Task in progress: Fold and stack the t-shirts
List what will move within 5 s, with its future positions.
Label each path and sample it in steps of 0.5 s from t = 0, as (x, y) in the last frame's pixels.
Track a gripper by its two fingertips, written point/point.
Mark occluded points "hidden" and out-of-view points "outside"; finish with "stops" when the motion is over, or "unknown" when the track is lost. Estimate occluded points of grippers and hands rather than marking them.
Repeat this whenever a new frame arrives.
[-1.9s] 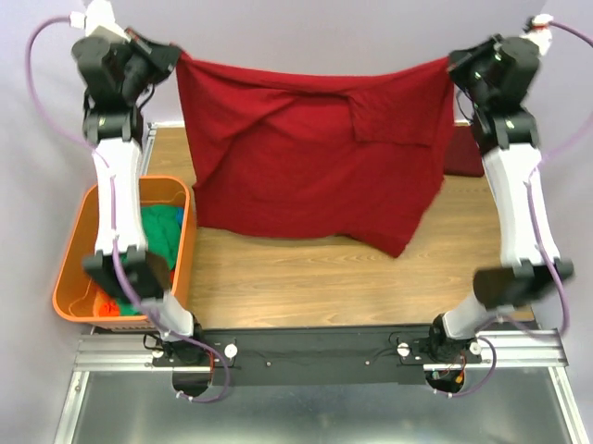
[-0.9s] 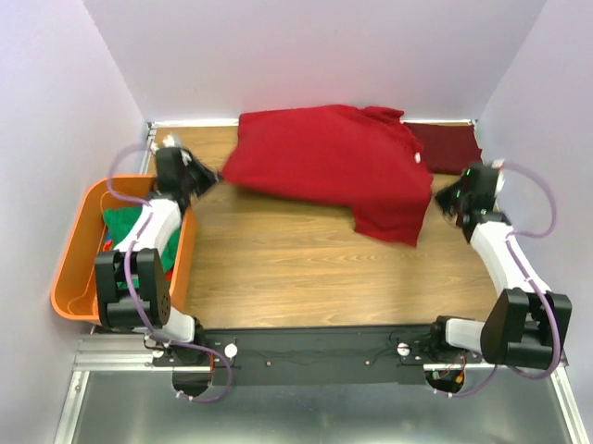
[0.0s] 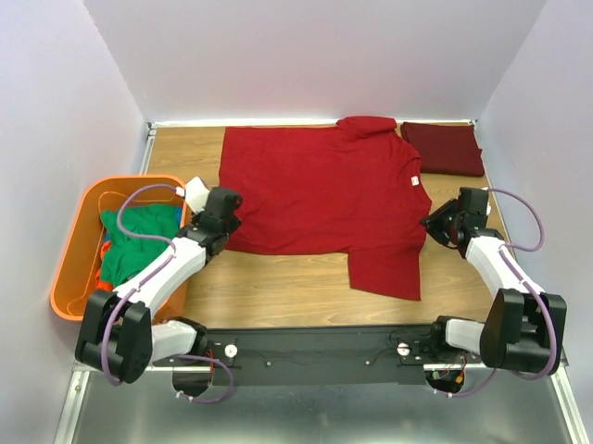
red t-shirt: (334, 197) (334, 197) (334, 197) (334, 197) (334, 197) (334, 197) (334, 197) (334, 197) (333, 196) (329, 190) (326, 183)
robot's left gripper: (223, 223)/(229, 217) (223, 241)/(231, 234) (223, 239)/(231, 231) (228, 232)/(229, 231) (225, 236)/(229, 232) (226, 229)/(226, 229) (221, 241)/(221, 241) (223, 240)/(223, 240) (222, 239)/(222, 239) (220, 246)/(220, 246) (228, 221)/(228, 221)
robot's right gripper: (421, 221)/(427, 228) (419, 222)/(425, 229) (418, 226)/(424, 234) (414, 229)/(423, 240) (413, 231)/(423, 244) (410, 240)/(422, 255) (413, 253)/(426, 269) (408, 270)/(413, 277) (411, 272)/(411, 272) (420, 250)/(420, 250) (416, 216)/(416, 216)

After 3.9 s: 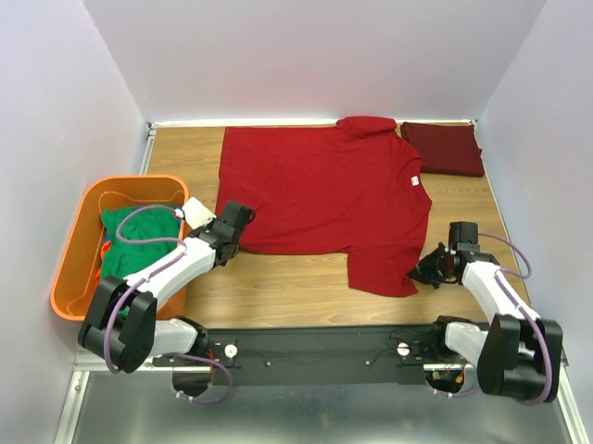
red t-shirt: (334, 197) (330, 191) (327, 185) (323, 179) (323, 175) stops
robot's left gripper: (223, 238)/(223, 238) (220, 245)/(220, 245) (227, 226)/(227, 226) (224, 213)/(224, 213) (221, 193)/(221, 193) (223, 186)/(223, 186) (223, 182)/(223, 182) (219, 190)/(222, 187) (216, 215)/(224, 208) (217, 213)/(227, 203) (222, 217)/(232, 209)
robot's right gripper: (409, 274)/(409, 274) (419, 252)/(419, 252) (418, 223)/(418, 223) (414, 191)/(414, 191) (413, 181)/(413, 181) (412, 180)/(412, 180) (411, 178)/(411, 178) (412, 183)/(423, 196) (417, 207)/(427, 218) (422, 215)/(422, 215) (430, 212)/(430, 212)

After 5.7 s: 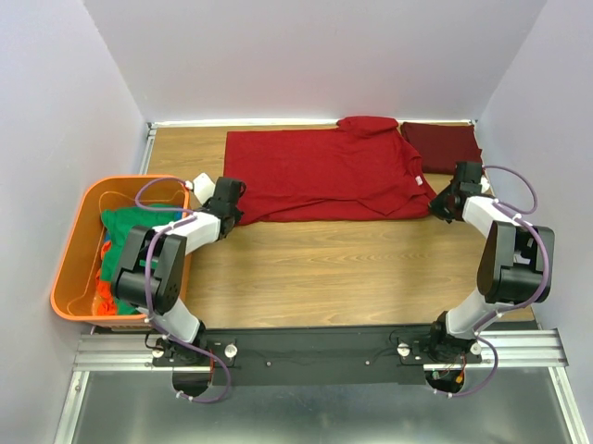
red t-shirt: (327, 174) (329, 176) (333, 189) (335, 194) stops
robot's left gripper: (230, 216)/(230, 216) (224, 217)/(224, 217) (218, 231)/(218, 231) (215, 237)/(223, 230) (227, 209)/(234, 204) (231, 215)/(236, 210) (230, 223)/(230, 223) (227, 225)/(227, 225) (227, 217)/(227, 217) stops
robot's right gripper: (431, 210)/(431, 210) (440, 209)/(440, 209) (448, 226)/(448, 226) (442, 228)/(452, 243) (408, 220)/(420, 229) (404, 220)/(417, 229) (404, 223)/(416, 231) (402, 226)/(414, 234) (399, 238)/(409, 245) (403, 230)/(412, 237) (401, 208)/(412, 214)

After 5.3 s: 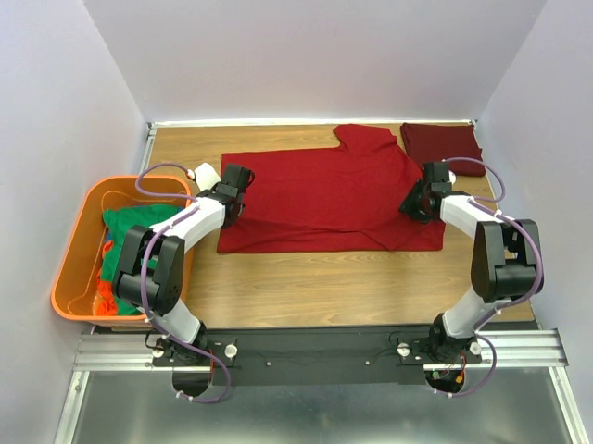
robot's left gripper: (226, 212)/(226, 212) (226, 211)/(226, 211) (224, 209)/(224, 209) (221, 208)/(221, 208) (218, 202)/(234, 190) (237, 179)/(257, 173) (235, 169)/(257, 166) (234, 169)/(256, 166) (234, 170)/(256, 167) (235, 172)/(257, 169) (236, 176)/(258, 173)
robot's right gripper: (400, 210)/(410, 216) (404, 213)/(404, 213) (411, 203)/(411, 203) (409, 203)/(409, 203) (400, 195)/(417, 206) (401, 216)/(415, 226) (404, 220)/(409, 223) (403, 205)/(403, 205) (393, 185)/(393, 185) (382, 176)/(392, 184) (379, 185)/(394, 197)

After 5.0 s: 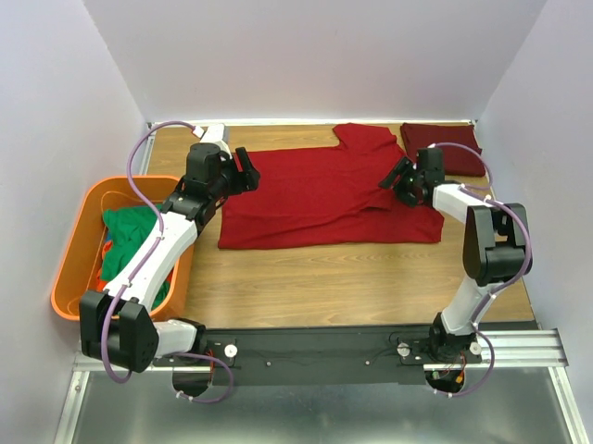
red t-shirt: (331, 191) (331, 191) (331, 191) (331, 191) (332, 192) (336, 196) (336, 206) (336, 213) stops
robot's left gripper: (236, 176)/(258, 173) (236, 177)/(258, 174) (238, 184)/(259, 179) (239, 206)/(258, 196) (239, 222)/(255, 209) (237, 223)/(251, 211) (230, 245)/(243, 232) (223, 249)/(237, 236) (236, 158)/(254, 147) (234, 151)/(247, 142) (225, 163)/(236, 156)
robot's right gripper: (379, 185)/(394, 197) (369, 194)/(385, 205) (360, 170)/(374, 181) (372, 170)/(387, 183) (399, 212)/(412, 227) (411, 216)/(422, 233) (412, 228)/(422, 247) (413, 244)/(423, 264) (416, 173)/(430, 188) (404, 141)/(420, 152) (392, 145)/(407, 154)

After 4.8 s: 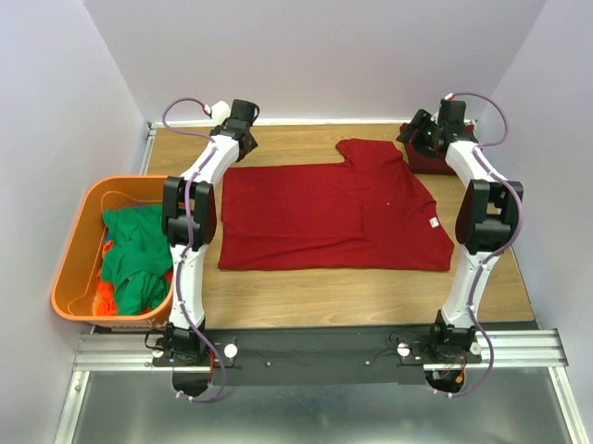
red t-shirt: (336, 213) (336, 213) (336, 213) (336, 212) (336, 211) (336, 211) (336, 211) (336, 210) (335, 212) (334, 220) (334, 226)
robot's left gripper: (231, 156)/(243, 148) (221, 170)/(232, 164) (223, 168)/(230, 165) (226, 166)/(226, 166) (227, 166)/(227, 166) (227, 165)/(227, 165) (227, 166)/(227, 166) (225, 157)/(225, 157) (223, 164)/(223, 164) (220, 169)/(220, 169) (220, 188)/(220, 188)
robot's right gripper: (397, 139)/(413, 149) (390, 147)/(406, 156) (390, 149)/(406, 156) (388, 154)/(404, 161) (389, 150)/(403, 156) (390, 150)/(399, 154) (396, 152)/(396, 152) (405, 141)/(405, 141) (411, 157)/(411, 157) (419, 183)/(419, 183) (426, 189)/(426, 189)

